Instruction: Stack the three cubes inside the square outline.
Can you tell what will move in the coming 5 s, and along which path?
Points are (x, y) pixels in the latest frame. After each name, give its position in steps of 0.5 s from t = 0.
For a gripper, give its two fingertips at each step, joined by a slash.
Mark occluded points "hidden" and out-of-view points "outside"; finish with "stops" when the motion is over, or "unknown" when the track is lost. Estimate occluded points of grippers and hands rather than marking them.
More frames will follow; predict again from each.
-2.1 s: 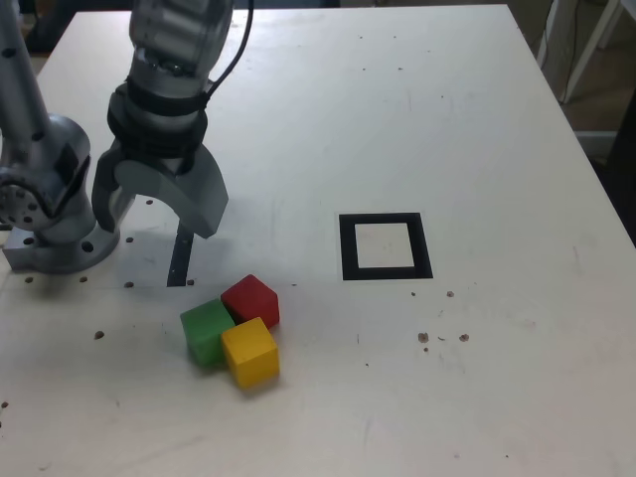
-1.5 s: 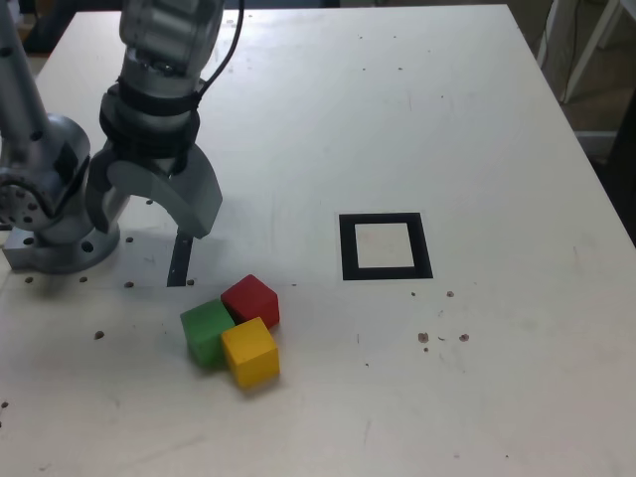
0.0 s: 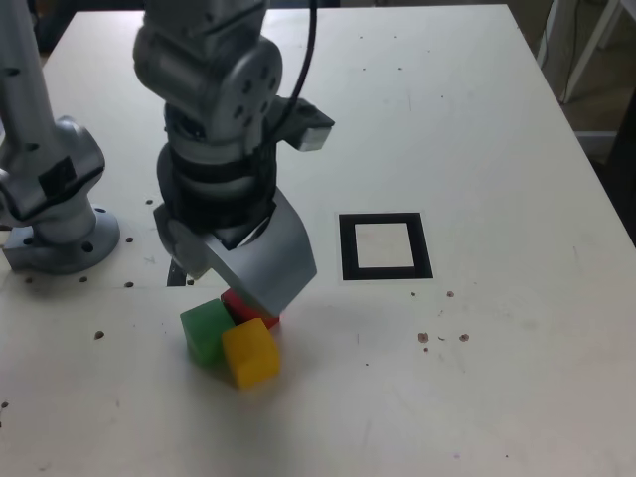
red cube: (250, 303) (250, 303) (249, 303) (249, 303) (242, 300) (252, 283) (265, 262) (345, 225) (371, 209) (377, 217) (381, 223)
gripper: (289, 320)/(217, 264) (297, 328)/(230, 273) (299, 338)/(232, 285) (280, 328)/(229, 287) (263, 312)/(232, 286) (255, 300)/(237, 286) (283, 257)/(263, 242) (358, 221)/(334, 211) (372, 203)/(349, 199) (369, 226)/(348, 223) (379, 213)/(359, 211)

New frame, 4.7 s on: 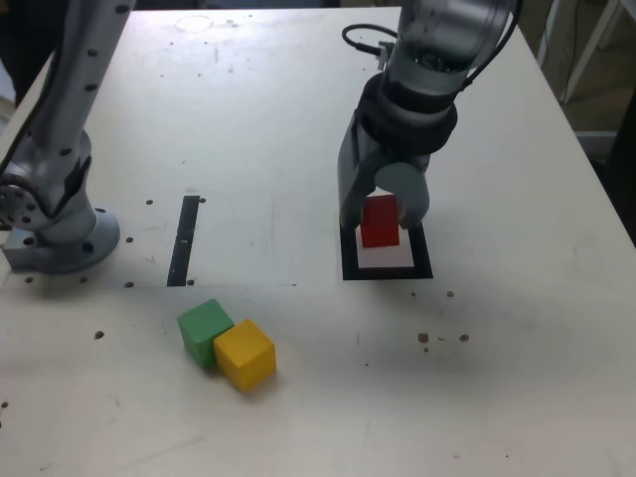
red cube: (380, 221) (382, 224) (384, 227) (384, 235) stops
gripper: (379, 219)/(359, 216) (382, 216)/(362, 213) (403, 225)/(364, 219) (426, 234)/(358, 223) (443, 200)/(349, 188) (369, 215)/(267, 197) (302, 240)/(196, 222) (269, 244)/(171, 255) (257, 304)/(153, 319) (274, 347)/(167, 365) (298, 335)/(204, 361)

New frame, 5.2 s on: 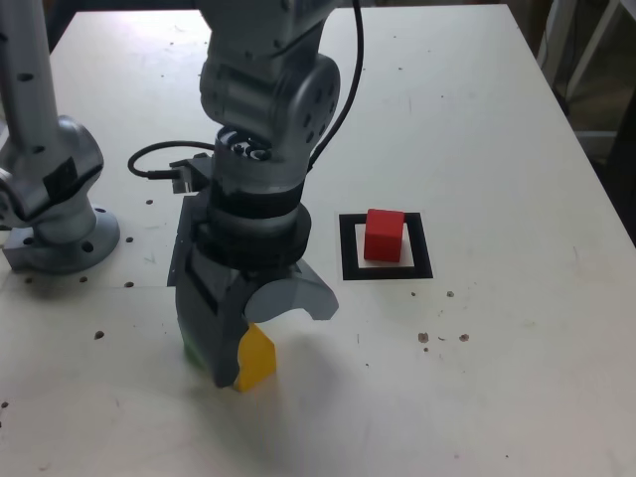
yellow cube: (245, 355) (246, 356) (247, 357) (248, 358) (248, 359) (251, 336) (255, 298) (258, 259) (309, 212) (350, 178) (370, 171)
green cube: (207, 334) hidden hidden hidden (202, 310) stops
gripper: (307, 332)/(217, 360) (292, 339)/(204, 366) (290, 341)/(203, 367) (280, 360)/(206, 379) (277, 375)/(218, 387) (260, 365)/(221, 376) (258, 351)/(220, 360) (279, 281)/(236, 281) (320, 227)/(287, 222) (367, 200)/(335, 189) (390, 191)/(359, 179)

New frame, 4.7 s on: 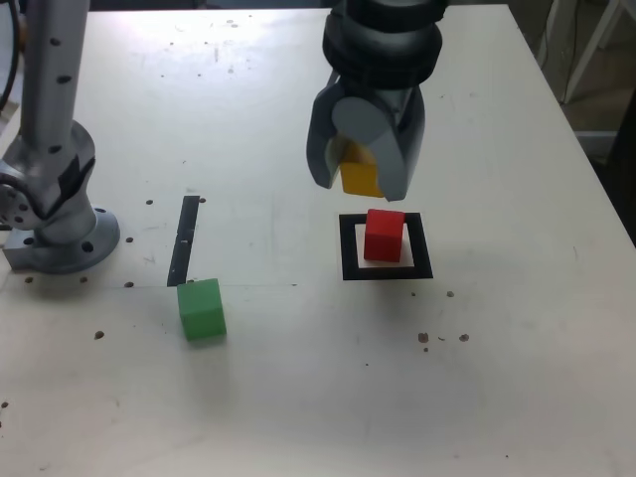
yellow cube: (364, 167) (375, 174) (381, 180) (374, 188) (381, 203) (383, 206) (389, 209) stops
gripper: (378, 193)/(345, 181) (398, 196)/(367, 185) (390, 206)/(360, 195) (385, 210)/(355, 199) (402, 231)/(361, 214) (402, 235)/(362, 218) (443, 242)/(363, 210) (434, 220)/(350, 187) (338, 184)/(244, 157) (247, 233)/(147, 209) (197, 253)/(95, 230)

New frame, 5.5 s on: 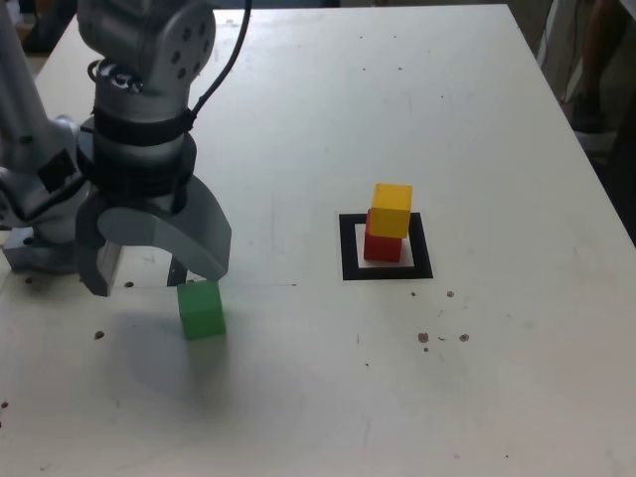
green cube: (202, 310) (202, 310) (203, 309) (205, 308) (205, 305) (217, 278) (255, 213) (304, 165) (358, 157) (384, 157) (385, 166)
gripper: (216, 292)/(114, 275) (227, 317)/(128, 302) (246, 330)/(157, 318) (227, 330)/(178, 322) (217, 317)/(190, 313) (210, 306)/(192, 303) (258, 211)/(241, 208) (309, 178)/(292, 174) (357, 170)/(340, 167) (382, 170)/(365, 166) (379, 178)/(363, 174)

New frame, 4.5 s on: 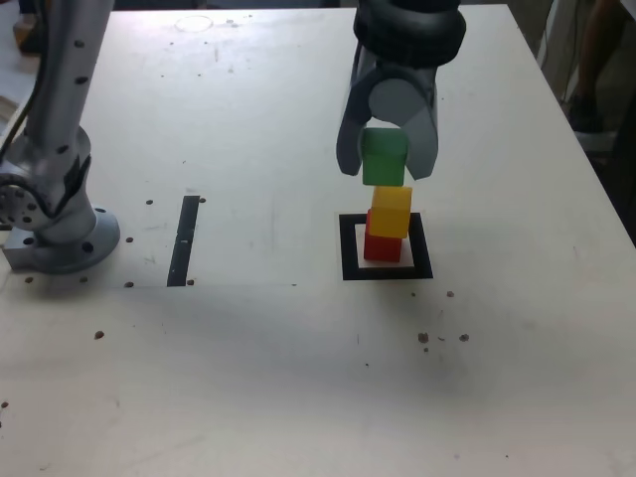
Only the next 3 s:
green cube: (384, 157) (385, 166) (386, 175) (388, 182) stops
gripper: (382, 170)/(365, 166) (379, 178)/(363, 174) (384, 191)/(364, 186) (446, 211)/(364, 186) (449, 203)/(360, 177) (393, 164)/(296, 140) (255, 180)/(163, 143)

